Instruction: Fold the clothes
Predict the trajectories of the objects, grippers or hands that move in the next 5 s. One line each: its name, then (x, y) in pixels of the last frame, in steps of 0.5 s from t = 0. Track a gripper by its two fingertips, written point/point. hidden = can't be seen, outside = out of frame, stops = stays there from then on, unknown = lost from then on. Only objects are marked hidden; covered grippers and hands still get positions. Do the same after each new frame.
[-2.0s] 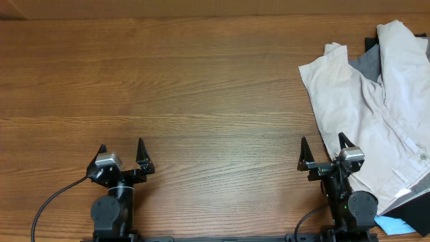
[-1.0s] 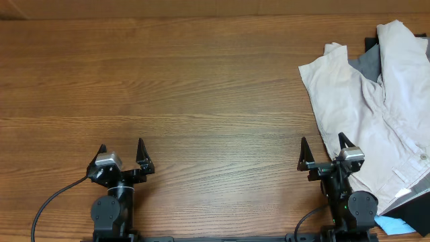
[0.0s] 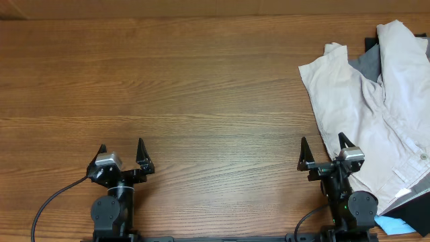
robot's left gripper: (106, 145)/(140, 139) (106, 145)/(140, 139) (106, 145)/(140, 139) (107, 145)/(141, 139) (112, 143)/(146, 140) (109, 139)/(144, 133) (113, 117)/(148, 109) (117, 117)/(151, 110) stops
robot's right gripper: (304, 138)/(339, 134) (304, 138)/(339, 134) (305, 138)/(340, 134) (306, 138)/(342, 135) (314, 113)/(352, 113) (302, 99)/(336, 99) (304, 106)/(331, 107) (308, 115)/(323, 115) (314, 116)/(322, 116) (314, 118)/(322, 118) (318, 118)/(318, 118)

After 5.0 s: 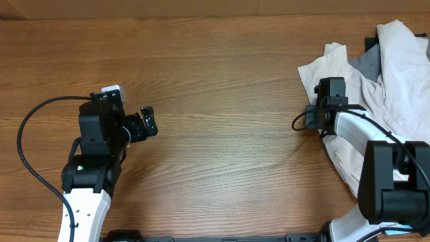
beige shorts: (380, 117) (380, 114) (356, 100) (310, 99) (306, 99) (306, 99) (306, 99) (279, 106) (196, 126) (179, 128) (173, 128)
gray shirt: (403, 124) (403, 124) (396, 121) (383, 120) (383, 120) (383, 120) (383, 120) (381, 120) (379, 120) stops
robot's left gripper: (117, 117)/(151, 109) (116, 112)/(150, 105) (116, 110)/(150, 103) (115, 106)/(149, 99) (131, 107)/(161, 99) (217, 139)/(242, 128) (252, 149)/(265, 142) (210, 142)/(211, 141) (115, 148)/(115, 148) (83, 140)/(83, 140) (89, 149)/(89, 149)
robot's right gripper: (318, 118)/(318, 118) (321, 108)/(322, 108) (258, 70)/(258, 70) (200, 60)/(221, 53) (276, 74)/(312, 73) (325, 90)/(362, 100) (328, 92)/(364, 104) (333, 92)/(369, 105) (295, 87)/(323, 90) (223, 60)/(249, 48) (173, 86)/(193, 68)

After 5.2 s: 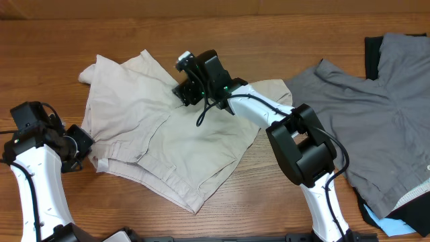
beige shorts: (174, 128) (174, 137) (173, 145) (173, 145) (173, 145) (178, 139) (198, 116) (196, 113) (196, 113) (185, 111) (170, 112)
robot's left gripper: (88, 149)/(89, 148) (79, 130)/(79, 130) (84, 113)/(84, 113) (91, 126)/(91, 125) (92, 127)/(92, 127) (91, 121)/(91, 121) (102, 81)/(105, 80) (101, 98)/(125, 80) (151, 174)/(175, 155) (158, 182)/(159, 182) (91, 161)/(92, 161)
robot's right gripper: (177, 92)/(192, 79) (213, 113)/(224, 111) (205, 146)/(220, 146) (203, 72)/(217, 70) (183, 76)/(198, 69) (221, 59)/(221, 59) (284, 60)/(289, 60) (305, 65)/(323, 70) (337, 71)/(355, 80) (337, 71)/(355, 80) (323, 72)/(341, 80)

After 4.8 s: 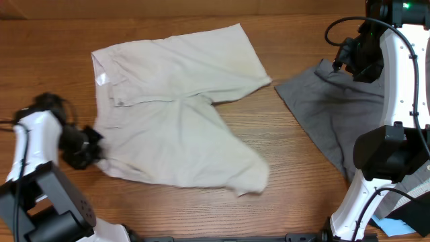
beige shorts: (174, 110) (164, 116) (164, 116) (166, 114) (168, 111) (167, 112) (167, 112) (167, 107) (164, 108) (164, 108) (171, 119)
robot's left gripper: (103, 158)/(103, 158) (89, 162)/(90, 161) (88, 162)/(89, 160) (88, 162)/(89, 160) (89, 161)/(90, 160) (86, 167)/(87, 166) (85, 167)/(86, 166) (83, 167)/(84, 166) (80, 171)/(81, 169) stops
robot's right gripper: (335, 71)/(354, 79) (285, 103)/(301, 108) (241, 167)/(256, 168) (248, 161)/(249, 161) (267, 145)/(282, 142) (252, 130)/(267, 129) (251, 131)/(262, 132) (262, 125)/(262, 125) (275, 121)/(287, 125) (242, 167)/(256, 167) (262, 189)/(262, 189)

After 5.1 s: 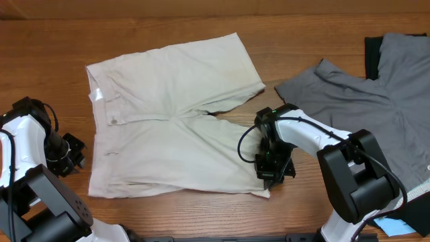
beige shorts: (173, 122) (174, 122) (174, 122) (174, 122) (174, 122) (175, 122) (173, 125) (168, 130) (164, 136) stops
robot's left gripper: (79, 172)/(82, 168) (85, 175)/(95, 164) (101, 121)/(118, 107) (105, 127)/(121, 114) (110, 126)/(120, 118) (111, 124)/(124, 116) (121, 125)/(121, 124) (96, 135)/(96, 135) (88, 145)/(91, 143) (85, 145)/(87, 143) (85, 142)/(87, 140)
robot's right gripper: (268, 189)/(268, 189) (270, 181)/(271, 181) (270, 181)/(271, 181) (270, 181)/(271, 181) (271, 182)/(271, 182) (271, 182)/(272, 182) (272, 182)/(272, 182) (270, 182)/(271, 182) (268, 180)/(271, 181) (250, 101)/(266, 102) (241, 106)/(241, 106)

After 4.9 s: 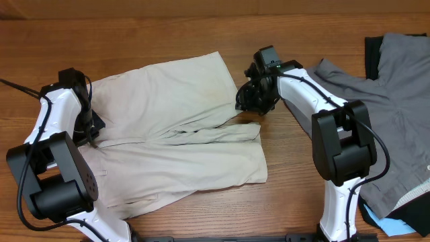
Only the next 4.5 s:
beige shorts: (163, 135) (168, 127) (175, 120) stops
robot's left gripper: (84, 144)/(87, 142) (95, 123)/(96, 122) (93, 110)/(104, 104) (95, 136)/(124, 118) (97, 162)/(125, 138) (97, 202)/(112, 174) (88, 197)/(96, 176) (93, 183)/(93, 182) stops
robot's right gripper: (237, 108)/(247, 108) (262, 103)/(262, 103) (270, 92)/(277, 95) (292, 85)/(322, 102) (297, 115)/(325, 138) (277, 165)/(299, 190) (268, 170)/(288, 197) (256, 172)/(276, 198) (242, 179)/(260, 202) (249, 180)/(261, 196)

